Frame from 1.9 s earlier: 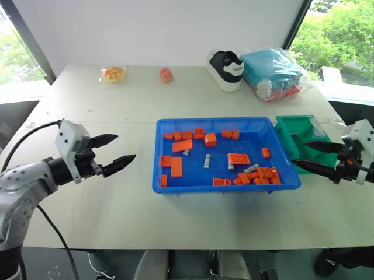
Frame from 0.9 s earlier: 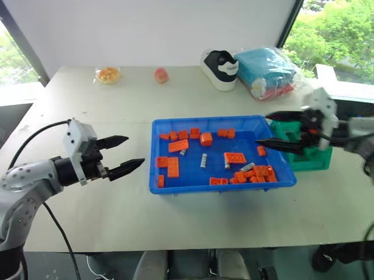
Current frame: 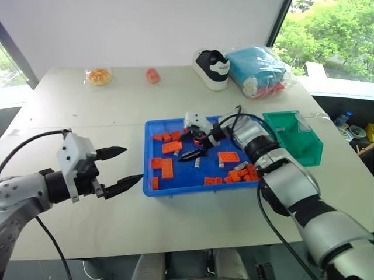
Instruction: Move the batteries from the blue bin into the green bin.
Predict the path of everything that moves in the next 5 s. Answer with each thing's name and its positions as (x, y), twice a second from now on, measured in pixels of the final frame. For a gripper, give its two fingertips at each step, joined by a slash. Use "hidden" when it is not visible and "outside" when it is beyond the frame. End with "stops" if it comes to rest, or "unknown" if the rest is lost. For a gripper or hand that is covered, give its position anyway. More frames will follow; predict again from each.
grey battery: (178, 151) (175, 151) (174, 151) (174, 152) (177, 153) (176, 152) (176, 152) (176, 152) (177, 153) (182, 154) (196, 156)
grey battery: (198, 161) (196, 161) (196, 160) (196, 160) (197, 161) (195, 161) (195, 161) (195, 161) (195, 161) (196, 162) (208, 164)
long orange brick: (172, 147) (170, 145) (170, 144) (169, 147) (175, 150) (191, 181) (191, 181) (191, 181) (190, 181) (189, 181) (194, 181)
left gripper: (127, 149)/(144, 174) (125, 149)/(143, 174) (126, 145)/(144, 171) (127, 142)/(145, 167) (129, 140)/(147, 166) (136, 136)/(152, 163) (135, 139)/(150, 166) (137, 147)/(154, 175) (138, 143)/(155, 172) (144, 138)/(158, 168) (150, 144)/(162, 173)
right gripper: (178, 140)/(178, 160) (173, 130)/(169, 149) (176, 132)/(170, 151) (177, 138)/(172, 152) (182, 142)/(177, 156) (189, 158)/(189, 183) (175, 145)/(183, 169) (173, 143)/(176, 160) (173, 153)/(176, 166) (176, 158)/(180, 169) (178, 140)/(174, 148)

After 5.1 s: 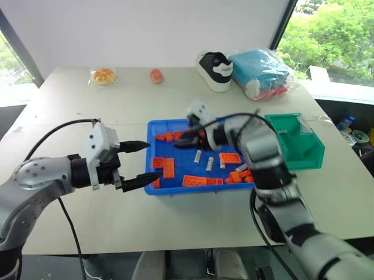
grey battery: (198, 156) (196, 156) (194, 156) (196, 160) (201, 148) (275, 118) hidden hidden hidden hidden hidden
grey battery: (210, 164) (207, 163) (204, 164) (212, 163) (214, 163) (217, 163) stops
left gripper: (151, 145)/(163, 173) (153, 140)/(164, 168) (154, 141)/(165, 169) (153, 138)/(165, 167) (155, 136)/(165, 165) (157, 134)/(168, 161) (161, 133)/(172, 160) (162, 136)/(172, 164) (163, 137)/(173, 166) (161, 138)/(172, 167) (161, 135)/(172, 164)
right gripper: (178, 137)/(174, 145) (184, 152)/(182, 155) (183, 153)/(181, 156) (186, 155)/(189, 160) (192, 141)/(194, 147) (268, 108)/(270, 115) (273, 111)/(269, 123) (226, 145)/(220, 159) (224, 132)/(220, 156) (217, 152)/(211, 173) (218, 155)/(210, 174)

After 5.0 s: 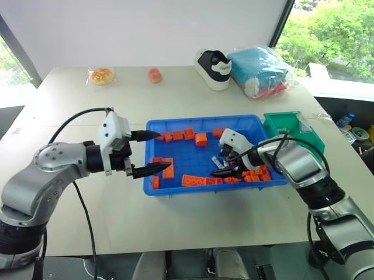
grey battery: (217, 163) (212, 166) (246, 150) (288, 138) hidden hidden hidden hidden hidden hidden hidden
grey battery: (224, 160) hidden hidden (230, 160) (229, 160) (227, 160) (223, 160) (213, 160) (203, 161) stops
long orange brick: (234, 157) hidden hidden (245, 156) (243, 156) (240, 156) (236, 156) (236, 156) (234, 156) stops
left gripper: (161, 135)/(172, 163) (161, 135)/(172, 163) (164, 135)/(174, 164) (168, 135)/(176, 165) (166, 135)/(175, 165) (164, 135)/(173, 164) (161, 134)/(172, 163) (162, 132)/(172, 161) (160, 133)/(171, 163) (158, 132)/(169, 161) (155, 129)/(167, 159)
right gripper: (219, 155)/(210, 174) (214, 162)/(212, 169) (249, 136)/(240, 146) (294, 110)/(276, 126) (262, 114)/(254, 136) (243, 127)/(245, 151) (226, 138)/(236, 163) (216, 136)/(227, 160) (200, 146)/(212, 169) (196, 149)/(207, 169) (198, 153)/(207, 168)

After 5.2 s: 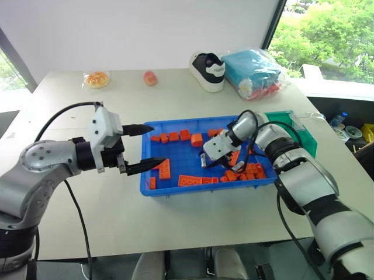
grey battery: (203, 160) (229, 146) (261, 126) hidden hidden hidden hidden hidden hidden hidden (289, 139)
grey battery: (237, 166) (240, 166) (243, 166) (243, 167) (245, 167) (244, 167) (242, 168) stops
left gripper: (154, 128)/(167, 158) (157, 130)/(169, 159) (161, 132)/(171, 160) (165, 132)/(175, 160) (168, 132)/(177, 160) (165, 133)/(176, 160) (160, 133)/(174, 161) (160, 131)/(172, 159) (160, 131)/(172, 159) (160, 131)/(173, 160) (165, 131)/(176, 161)
right gripper: (199, 155)/(206, 167) (228, 144)/(229, 149) (260, 125)/(258, 130) (272, 120)/(269, 132) (260, 121)/(257, 145) (253, 134)/(254, 159) (245, 142)/(250, 166) (241, 144)/(247, 167) (240, 150)/(243, 172) (244, 152)/(239, 171) (246, 155)/(236, 173)

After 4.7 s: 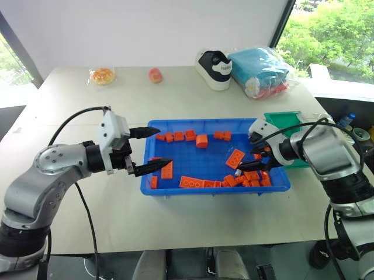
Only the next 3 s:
grey battery: (240, 169) (239, 169) (239, 169) (249, 157) (282, 129) stops
left gripper: (161, 131)/(174, 160) (168, 131)/(178, 162) (169, 135)/(179, 164) (169, 135)/(178, 165) (165, 138)/(174, 168) (161, 136)/(170, 165) (148, 133)/(158, 160)
right gripper: (250, 152)/(237, 168) (243, 157)/(235, 176) (241, 162)/(233, 178) (251, 152)/(242, 164) (287, 123)/(273, 134) (296, 125)/(286, 139) (305, 132)/(298, 159)

